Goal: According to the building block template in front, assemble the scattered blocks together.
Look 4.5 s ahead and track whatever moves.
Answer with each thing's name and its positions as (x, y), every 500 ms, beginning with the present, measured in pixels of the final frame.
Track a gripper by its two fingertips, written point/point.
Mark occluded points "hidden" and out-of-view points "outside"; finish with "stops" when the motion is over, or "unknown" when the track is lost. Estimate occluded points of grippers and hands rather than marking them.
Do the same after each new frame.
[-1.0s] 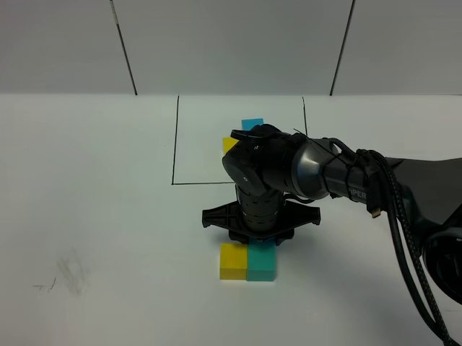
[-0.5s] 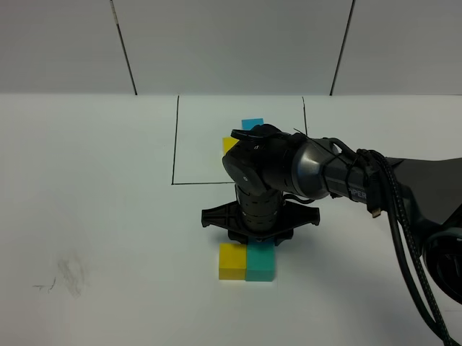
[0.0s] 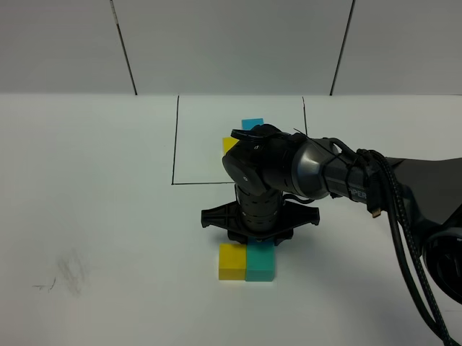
black robot gripper: (245, 242)/(276, 243) (238, 241)/(278, 240) (234, 224)/(293, 220) (296, 132)/(349, 123) (436, 67)/(461, 52) outside outside outside outside outside

